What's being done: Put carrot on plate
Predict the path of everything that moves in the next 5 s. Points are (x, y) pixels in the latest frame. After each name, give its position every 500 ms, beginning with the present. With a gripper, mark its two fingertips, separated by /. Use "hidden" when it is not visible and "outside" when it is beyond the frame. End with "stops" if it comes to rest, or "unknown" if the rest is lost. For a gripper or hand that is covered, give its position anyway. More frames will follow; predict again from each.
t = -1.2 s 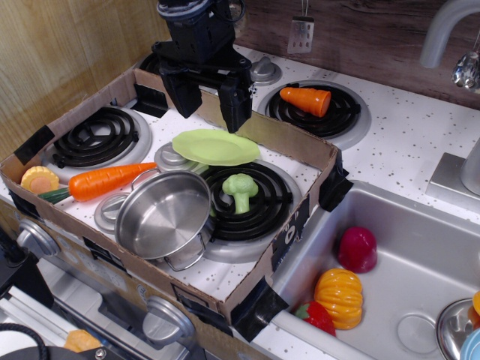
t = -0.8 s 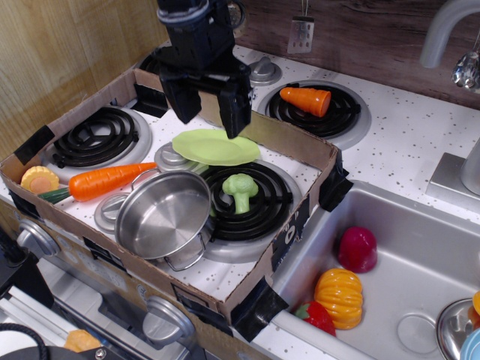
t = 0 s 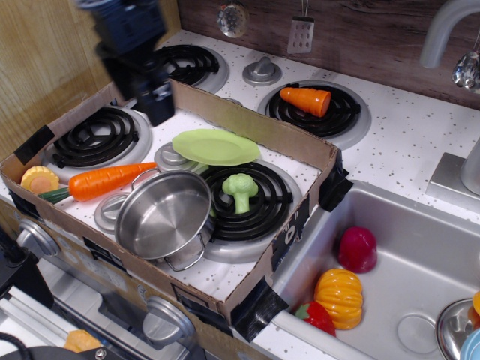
orange toy carrot with green stem: (100, 182) (100, 182) (100, 182) (100, 182) (100, 182) (96, 175) (103, 158) (133, 119) (181, 111) (224, 124) (243, 127)
yellow toy corn piece: (40, 182) (40, 182) (40, 182) (40, 182) (40, 182) (40, 182) (40, 174) (51, 184) (57, 190) stops
black robot gripper: (137, 107)/(160, 124) (101, 135)/(113, 155) (94, 147)/(106, 168) (87, 158)/(99, 181) (86, 172)/(98, 197) (91, 176)/(101, 197) (98, 159)/(108, 178) (130, 122)/(138, 140) (175, 114)/(182, 132) (216, 126)/(220, 144) (227, 121)/(229, 142)

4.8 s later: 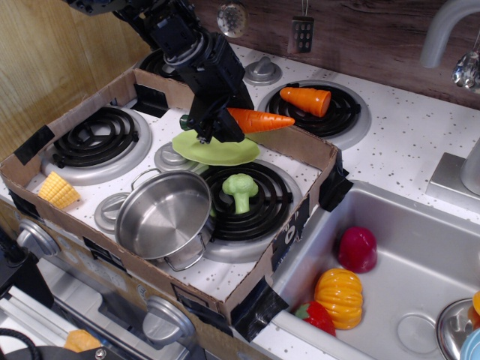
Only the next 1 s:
orange toy carrot with green stem: (237, 121) (251, 136) (253, 139)
black robot gripper: (230, 124)/(233, 142) (221, 117)/(223, 143) (201, 81)/(201, 104)

